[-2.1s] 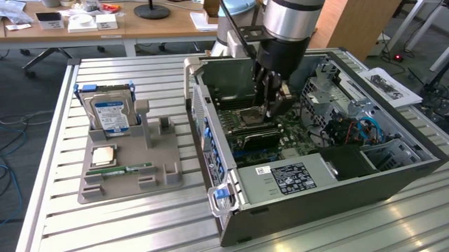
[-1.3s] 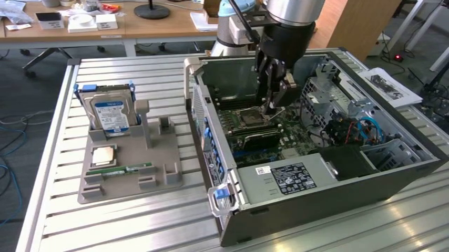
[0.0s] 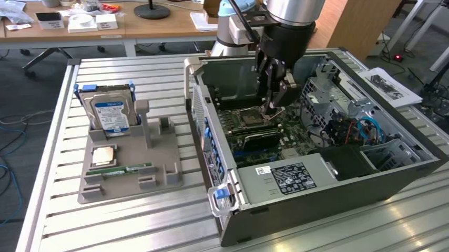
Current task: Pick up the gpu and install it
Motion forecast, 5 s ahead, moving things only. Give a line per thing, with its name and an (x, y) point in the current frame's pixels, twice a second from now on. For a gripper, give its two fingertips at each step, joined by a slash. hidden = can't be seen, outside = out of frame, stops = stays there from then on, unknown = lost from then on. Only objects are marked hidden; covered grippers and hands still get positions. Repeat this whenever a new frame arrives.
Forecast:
gripper: (261, 97)/(269, 113) (261, 99)/(267, 112) (263, 103)/(265, 109) (264, 106)/(264, 106) (264, 106)/(264, 106) (264, 106)/(264, 106) (262, 106)/(262, 106) (260, 107)/(260, 107) (259, 110)/(259, 110) (258, 113)/(258, 113) (257, 116)/(257, 116)

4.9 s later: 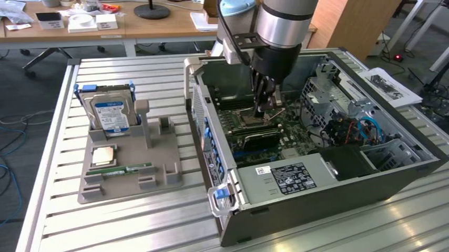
gripper: (257, 115)/(258, 116) (257, 118)/(257, 118) (256, 120)/(256, 121) (255, 123)/(256, 123) (255, 125)/(255, 125) (255, 125)/(255, 125) (255, 126)/(255, 126) (255, 128)/(255, 128) stops

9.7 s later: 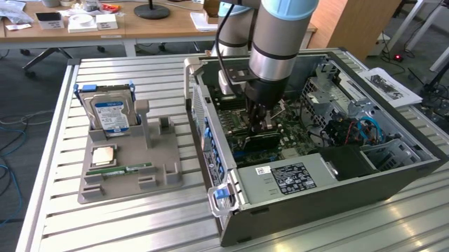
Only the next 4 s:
gripper: (252, 134)/(252, 134) (251, 135)/(251, 135) (251, 135)/(251, 135) (251, 135)/(251, 135) (251, 135)/(251, 135) (251, 134)/(252, 134) (253, 130)/(253, 130) (254, 126)/(254, 126) (255, 120)/(256, 120)

